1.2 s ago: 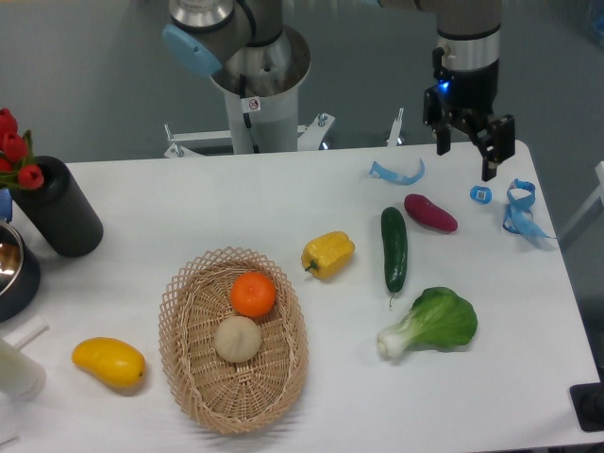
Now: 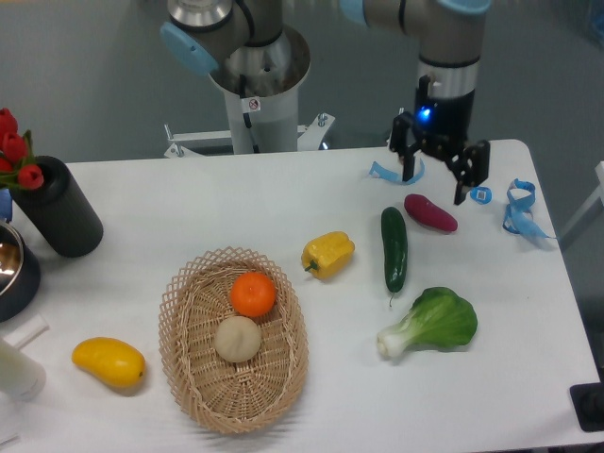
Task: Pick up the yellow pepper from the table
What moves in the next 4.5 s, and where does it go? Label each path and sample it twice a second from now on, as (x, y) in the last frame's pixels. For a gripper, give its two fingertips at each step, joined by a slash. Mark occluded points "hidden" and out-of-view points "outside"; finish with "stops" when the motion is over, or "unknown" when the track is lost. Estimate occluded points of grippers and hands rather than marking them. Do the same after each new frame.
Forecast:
yellow bell pepper: (327, 255) (327, 255) (327, 255) (327, 255) (327, 255) (327, 255) (328, 255) (329, 257) (355, 270) (383, 284)
gripper: (459, 200)/(411, 179) (414, 232)/(368, 208) (389, 245)/(347, 219) (364, 252)/(327, 223) (355, 257)/(319, 226) (348, 264)/(315, 232) (344, 265)/(313, 233) (340, 262)/(325, 247) (366, 274)/(347, 260) (402, 287)/(375, 276)

